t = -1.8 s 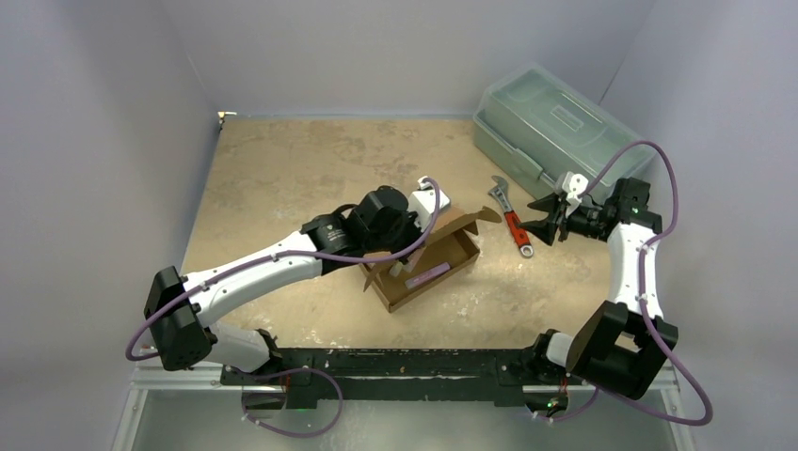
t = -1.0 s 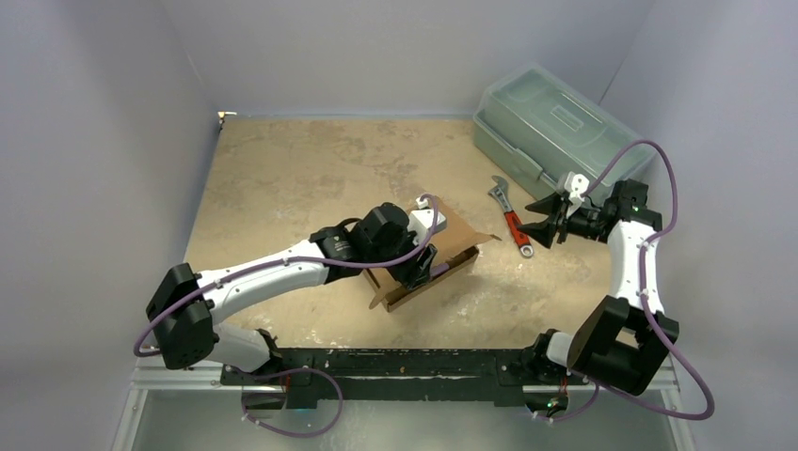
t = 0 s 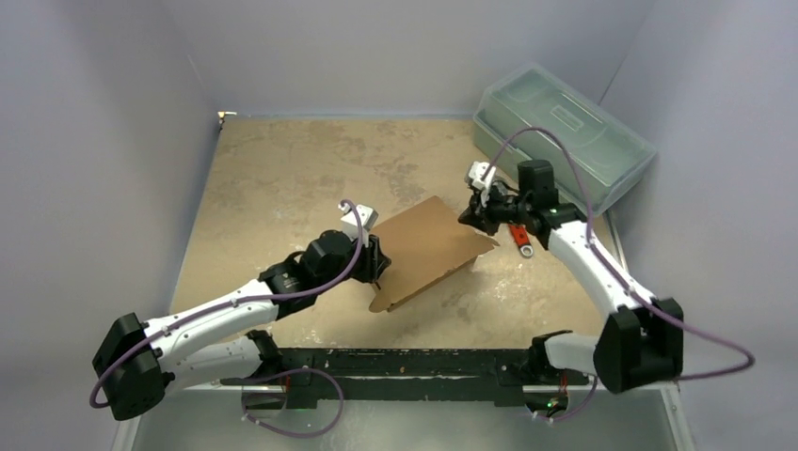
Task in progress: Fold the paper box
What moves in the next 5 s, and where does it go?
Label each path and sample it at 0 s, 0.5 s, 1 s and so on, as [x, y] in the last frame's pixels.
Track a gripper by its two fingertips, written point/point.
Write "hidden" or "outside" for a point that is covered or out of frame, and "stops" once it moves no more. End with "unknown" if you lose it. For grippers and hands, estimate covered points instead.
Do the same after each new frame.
robot's left gripper: [380, 256]/[389, 259] [379, 267]/[384, 269] [369, 251]/[387, 256] [352, 278]/[374, 278] [357, 286]/[377, 282] [360, 283]/[377, 277] [362, 286]/[383, 277] [366, 280]/[384, 271] [365, 280]/[382, 269] stops
robot's right gripper: [458, 220]/[458, 219] [461, 241]/[461, 241] [458, 237]/[459, 234] [462, 235]/[471, 226] [461, 238]/[467, 235] [463, 237]/[466, 235] stops

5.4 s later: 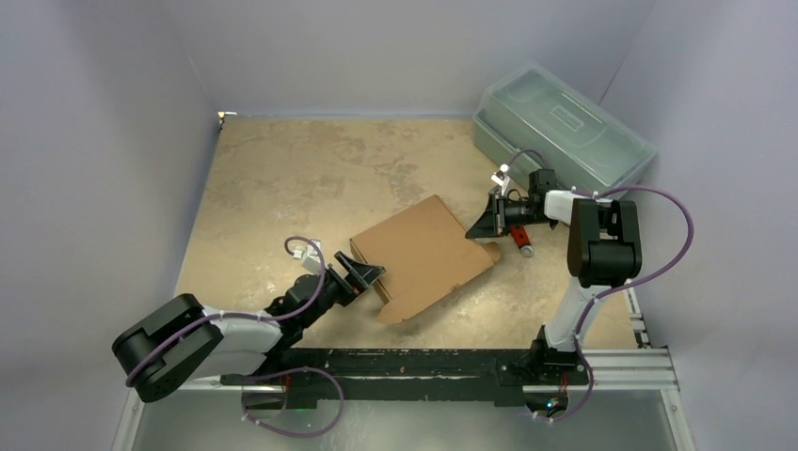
brown cardboard box: [423, 258] [423, 258] [423, 258] [428, 257] [427, 250] [425, 240] [420, 231] stops
robot's left gripper: [367, 280]/[383, 268] [369, 281]/[385, 268] [375, 277]/[389, 264] [384, 277]/[391, 266] [381, 277]/[387, 266] [387, 244]/[393, 231] [383, 254]/[391, 238] [386, 252]/[390, 233] [388, 252]/[390, 232] [388, 250]/[389, 230] [386, 251]/[384, 225]
robot's right gripper: [468, 235]/[470, 236] [468, 235]/[470, 236] [468, 235]/[470, 236] [471, 233]/[474, 233] [483, 220]/[497, 206] [472, 261]/[473, 218] [459, 261]/[455, 220] [442, 266]/[436, 229] [436, 257]/[435, 224] [435, 247]/[436, 224] [435, 249]/[436, 226]

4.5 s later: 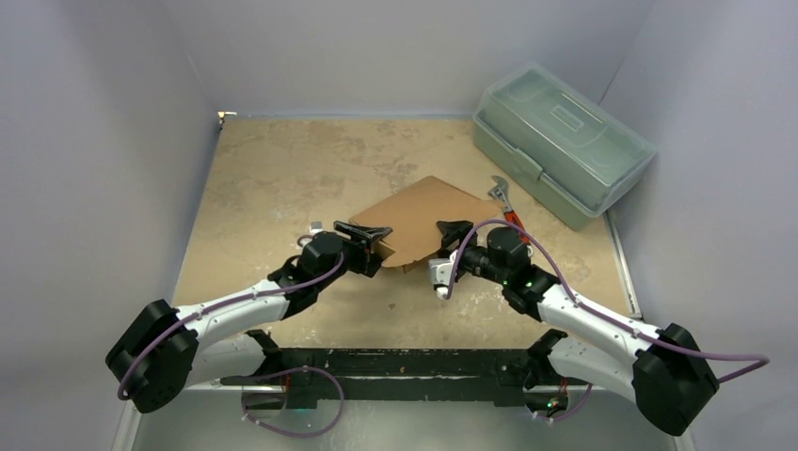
brown cardboard box: [421, 224] [421, 225] [414, 215] [421, 206] [422, 219] [419, 233] stops
robot's left gripper: [388, 249]/[389, 230] [386, 252]/[385, 226] [363, 239]/[367, 215] [339, 237]/[363, 230] [338, 246]/[363, 243] [338, 254]/[364, 251] [342, 256]/[368, 252] [347, 260]/[372, 256] [353, 259]/[380, 254] [365, 242]/[378, 240] [374, 217]/[383, 216]
robot's right gripper: [435, 247]/[436, 223] [435, 250]/[436, 227] [437, 239]/[442, 215] [439, 211]/[449, 189] [435, 220]/[441, 214] [433, 217]/[437, 220] [431, 223]/[440, 230] [441, 231]/[462, 232] [470, 216]/[478, 208] [461, 249]/[462, 248] [441, 275]/[441, 274]

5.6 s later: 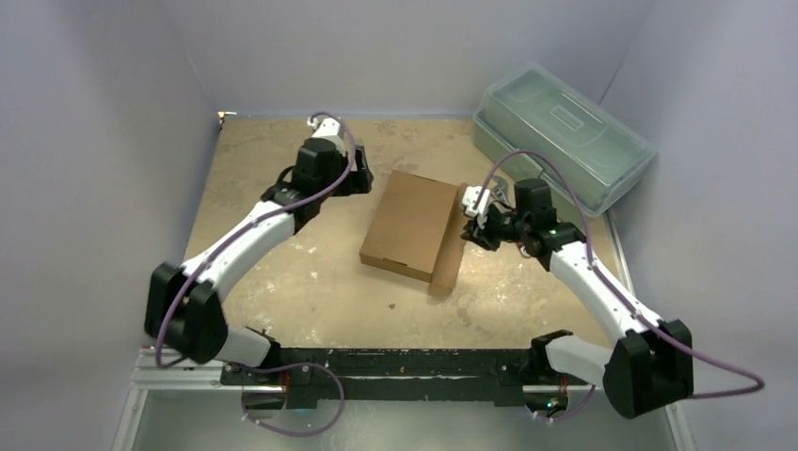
brown cardboard box: [416, 229] [416, 229] [417, 232] [416, 243] [410, 254] [410, 254] [410, 254] [415, 245] [420, 234] stops
robot's left gripper: [342, 179]/[372, 178] [344, 232]/[349, 233] [369, 247]/[370, 247] [377, 263]/[379, 263] [353, 264]/[370, 265] [358, 287]/[372, 283] [370, 292]/[372, 291] [382, 280]/[384, 279] [381, 261]/[385, 261] [350, 259]/[376, 258] [336, 250]/[363, 245]
robot's right gripper: [459, 237]/[461, 231] [469, 182]/[470, 181] [458, 175]/[458, 175] [450, 201]/[450, 201] [467, 207]/[471, 201] [460, 274]/[460, 235] [462, 257]/[462, 254] [449, 251]/[449, 250] [447, 232]/[448, 228] [450, 288]/[444, 251] [454, 253]/[454, 252]

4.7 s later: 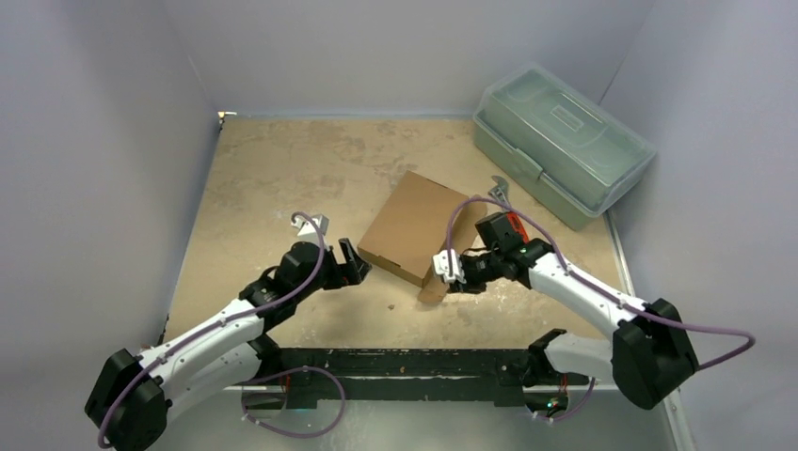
brown cardboard box: [419, 233] [418, 233] [392, 224] [387, 225] stops
robot's left gripper: [341, 268]/[369, 265] [333, 240]/[358, 233] [344, 243]/[367, 239] [323, 241]/[349, 235] [333, 259]/[357, 252] [332, 261]/[356, 254] [332, 262]/[355, 254] [330, 263]/[354, 255] [327, 265]/[353, 257] [326, 256]/[352, 249] [324, 251]/[351, 244]
robot's right gripper: [447, 291]/[445, 281] [460, 230]/[460, 230] [424, 213]/[424, 212] [437, 263]/[438, 227] [431, 285]/[426, 259] [422, 291]/[418, 279] [419, 277]/[418, 272] [419, 275]/[418, 272] [418, 269]/[418, 268] stops

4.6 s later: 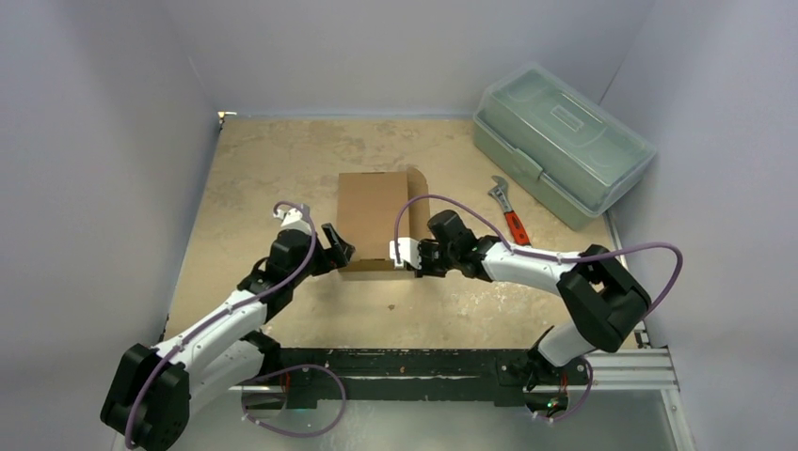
robot's left gripper: [326, 255]/[352, 248] [323, 252]/[350, 245] [323, 249]/[350, 243] [323, 248]/[350, 243] [326, 249]/[351, 244] [330, 247]/[353, 243] [335, 245]/[355, 242] [338, 241]/[356, 239] [342, 239]/[358, 238] [335, 242]/[359, 240] [336, 255]/[342, 254]
robot's right gripper: [416, 267]/[416, 266] [417, 263]/[417, 262] [421, 264]/[421, 260] [420, 260]/[420, 259] [420, 260]/[420, 259] [419, 258]/[419, 258] [416, 258]/[416, 257] [415, 258]/[415, 257] [413, 256]/[413, 256] [416, 257]/[419, 238] [430, 214]/[439, 199]

